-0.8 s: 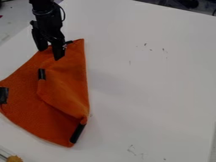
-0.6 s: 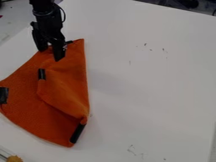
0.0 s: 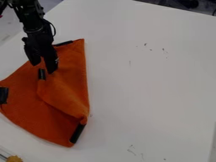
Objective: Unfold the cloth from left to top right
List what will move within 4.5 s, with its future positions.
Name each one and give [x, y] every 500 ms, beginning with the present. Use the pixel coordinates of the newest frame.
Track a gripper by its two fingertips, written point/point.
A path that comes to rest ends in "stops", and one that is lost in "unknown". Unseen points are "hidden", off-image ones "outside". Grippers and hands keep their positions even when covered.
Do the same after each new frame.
orange cloth with black tape: [50, 94] [50, 94] [50, 92] [49, 90] [52, 88] [54, 87] [56, 87] [58, 87] [62, 87] [66, 88]
black robot gripper: [35, 65]/[50, 73] [35, 68]/[49, 76] [51, 56]/[60, 61] [67, 45]/[71, 46] [84, 47]/[88, 48] [100, 52]/[104, 53] [110, 57]/[113, 59] [120, 60]/[125, 62] [129, 62]/[140, 69] [139, 65]/[155, 76]

